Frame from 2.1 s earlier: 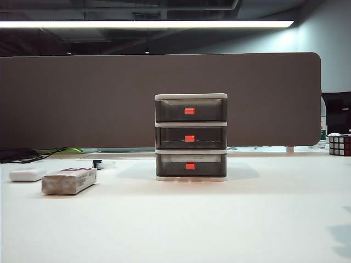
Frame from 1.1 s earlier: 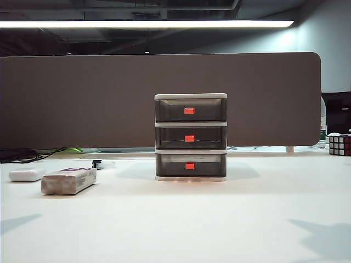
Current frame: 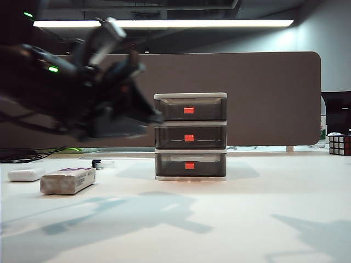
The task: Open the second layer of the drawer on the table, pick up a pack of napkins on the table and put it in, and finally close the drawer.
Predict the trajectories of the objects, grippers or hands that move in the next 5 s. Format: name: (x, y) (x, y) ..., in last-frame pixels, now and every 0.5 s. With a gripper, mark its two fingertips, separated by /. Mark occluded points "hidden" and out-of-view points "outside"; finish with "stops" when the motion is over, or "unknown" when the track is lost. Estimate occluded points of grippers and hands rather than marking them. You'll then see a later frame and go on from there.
robot's left gripper: (145, 129)/(162, 120) (167, 110)/(183, 102) (168, 131)/(189, 128) (187, 146)/(207, 141) (179, 146)/(198, 142) (182, 144)/(201, 140) (183, 138)/(202, 135) (187, 138)/(197, 136) (180, 140)/(191, 138) (185, 138)/(187, 138) (183, 140)/(185, 140)
robot's right gripper: outside (326, 39)/(326, 39) (261, 79)/(261, 79) (253, 88)/(253, 88) (252, 88)/(252, 88) (252, 88)/(252, 88) (252, 87)/(252, 87) (250, 87)/(250, 87) (250, 87)/(250, 87) (250, 87)/(250, 87) (233, 95)/(233, 95)

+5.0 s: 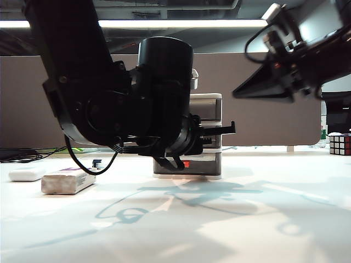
translucent second drawer with red handle: (188, 137) (184, 137) (182, 138) (176, 140) (170, 142) stops
three-tier plastic drawer cabinet: (187, 136) (185, 137) (183, 137) (182, 137) stops
robot's left gripper: (183, 140)/(185, 140) (177, 140)/(179, 140) (173, 144)/(175, 144) (164, 148)/(166, 148) (165, 151)/(167, 150) (161, 158)/(180, 155) (49, 154)/(94, 160) (33, 152)/(78, 152) (41, 181)/(82, 176) (47, 174)/(86, 173) (53, 178)/(90, 183)
robot's right gripper: (234, 95)/(234, 95) (199, 105)/(199, 105) (194, 110)/(194, 110) (194, 108)/(194, 108) (194, 108)/(194, 108) (193, 108)/(193, 108) (193, 110)/(193, 110) (191, 111)/(191, 111) (188, 113)/(188, 113) stops

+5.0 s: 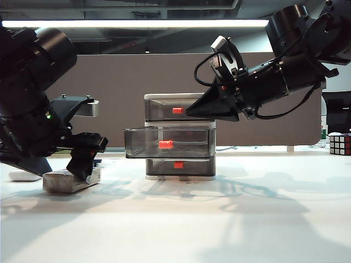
pack of napkins: (71, 180) (71, 179) (73, 161) (93, 128) (140, 91) (167, 112) (174, 129) (179, 142) stops
robot's left gripper: (53, 177)/(90, 182) (55, 180)/(86, 185) (65, 177)/(81, 180) (75, 117)/(91, 118) (131, 92)/(145, 91) (162, 114)/(175, 114) (161, 126)/(183, 126) (154, 127)/(185, 127) (132, 127)/(135, 127) (158, 160)/(159, 159) (163, 148)/(164, 148)
robot's right gripper: (188, 113)/(188, 113) (188, 113)/(188, 113) (188, 113)/(188, 113) (188, 114)/(188, 114) (188, 114)/(188, 114) (190, 110)/(190, 110) (196, 95)/(196, 95) (195, 94)/(195, 94) (185, 52)/(185, 52) (178, 88)/(178, 88) (180, 90)/(180, 90)

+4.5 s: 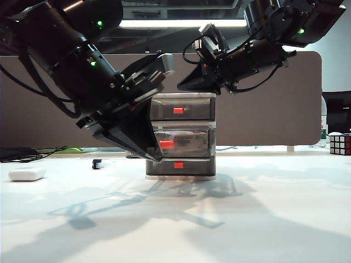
translucent second drawer with red handle: (170, 142) (175, 139) (179, 138) stops
robot's left gripper: (158, 159)/(160, 159) (163, 148)/(165, 148) (167, 140)/(168, 140) (166, 132)/(167, 132) (74, 53)/(76, 52) outside outside outside outside outside outside
robot's right gripper: (178, 88)/(178, 88) (180, 90)/(180, 90) (180, 91)/(180, 91) (180, 92)/(180, 92) (210, 17)/(210, 17) (270, 13)/(270, 13) (322, 59)/(322, 59) (348, 69)/(348, 69) outside outside outside

